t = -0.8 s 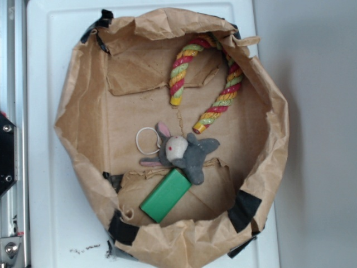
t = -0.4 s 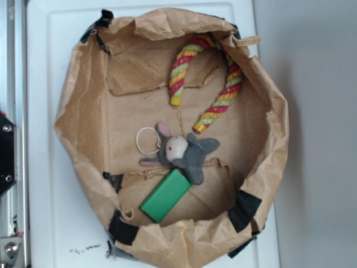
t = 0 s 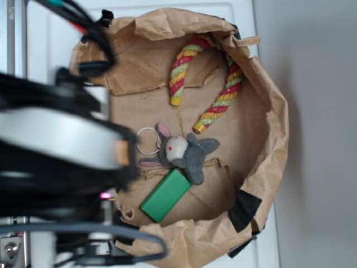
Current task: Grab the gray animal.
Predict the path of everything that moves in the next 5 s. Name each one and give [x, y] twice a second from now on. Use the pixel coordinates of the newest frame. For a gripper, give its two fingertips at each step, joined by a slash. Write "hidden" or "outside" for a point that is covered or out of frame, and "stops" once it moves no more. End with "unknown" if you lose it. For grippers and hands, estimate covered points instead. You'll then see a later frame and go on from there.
gray plush bunny: [183, 153] [183, 153] [183, 153] [183, 153] [183, 153] [185, 155] [188, 158] [193, 161] [196, 162] stops
green block: [165, 195] [165, 195] [165, 195] [165, 195] [165, 195] [168, 197] [172, 200] [175, 201] stops
black robot gripper: [104, 103]/[108, 205] [114, 103]/[114, 207] [151, 105]/[147, 199] [187, 102]/[178, 178] [186, 104]/[170, 169] [182, 111]/[165, 171] [176, 120]/[163, 178] [181, 115]/[165, 172] [191, 98]/[169, 155] [197, 102]/[179, 163] [202, 124]/[191, 189]

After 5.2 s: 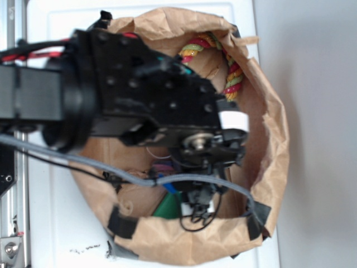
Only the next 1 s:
black robot gripper: [204, 133]/[196, 200] [206, 133]/[198, 193] [195, 135]/[190, 192]

